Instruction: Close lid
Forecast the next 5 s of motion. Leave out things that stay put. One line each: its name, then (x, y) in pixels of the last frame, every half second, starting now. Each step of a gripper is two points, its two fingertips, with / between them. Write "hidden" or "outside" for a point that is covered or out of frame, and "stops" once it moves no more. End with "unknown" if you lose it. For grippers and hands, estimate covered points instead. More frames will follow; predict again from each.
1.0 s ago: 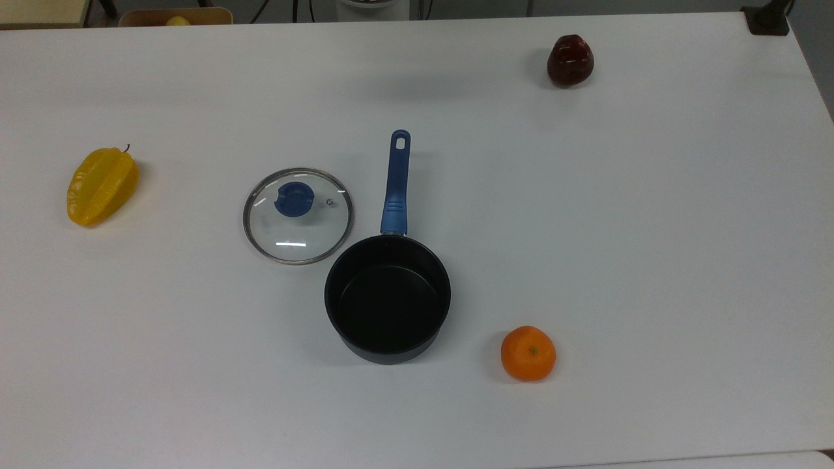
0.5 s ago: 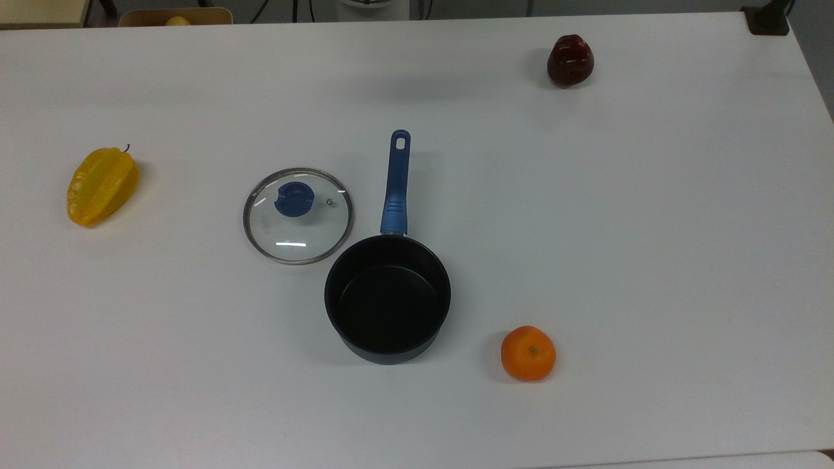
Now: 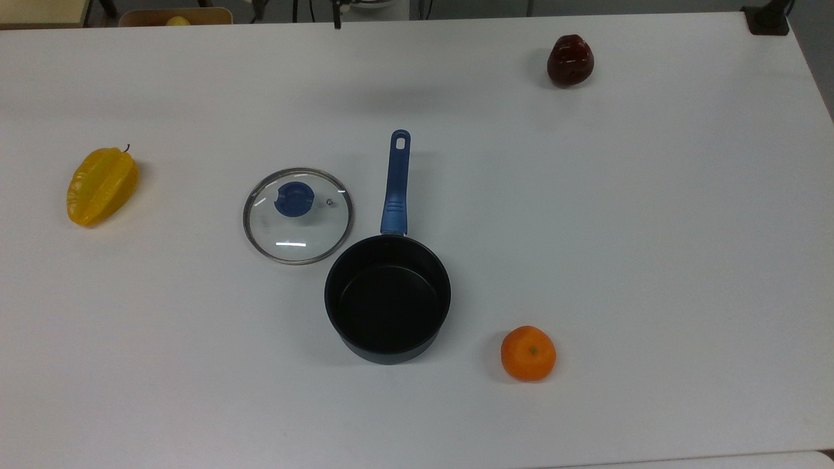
glass lid with blue knob: (298, 215) (298, 215) (298, 215) (298, 215) (298, 215) (297, 218) (306, 216) (342, 240) (375, 284) (387, 289) (387, 289)
gripper: (265, 16)/(335, 24) (256, 87)/(318, 94) (263, 176)/(320, 182) (267, 200)/(322, 205) (272, 198)/(321, 205) (278, 202)/(313, 208) (260, 187)/(298, 197) (332, 226)/(375, 231) (355, 272)/(398, 275) (368, 274)/(410, 275) (366, 275)/(408, 276)

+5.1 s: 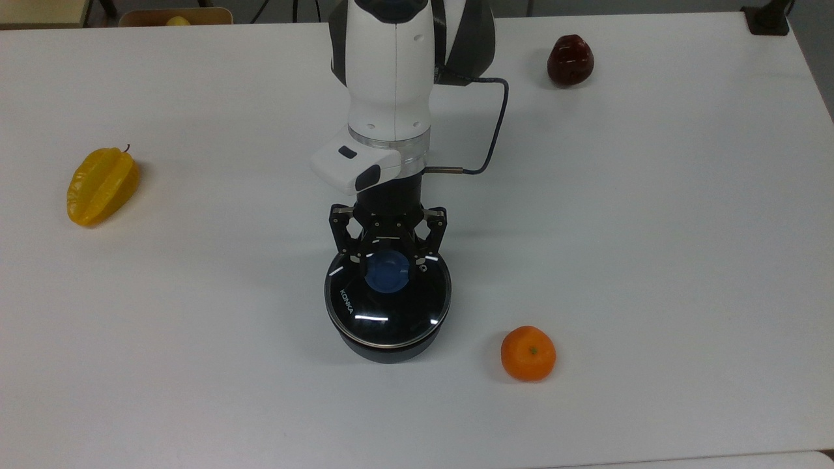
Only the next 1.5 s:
gripper: (366, 275)/(409, 276) (354, 269)/(421, 271) (342, 196)/(411, 200) (316, 35)/(386, 44)

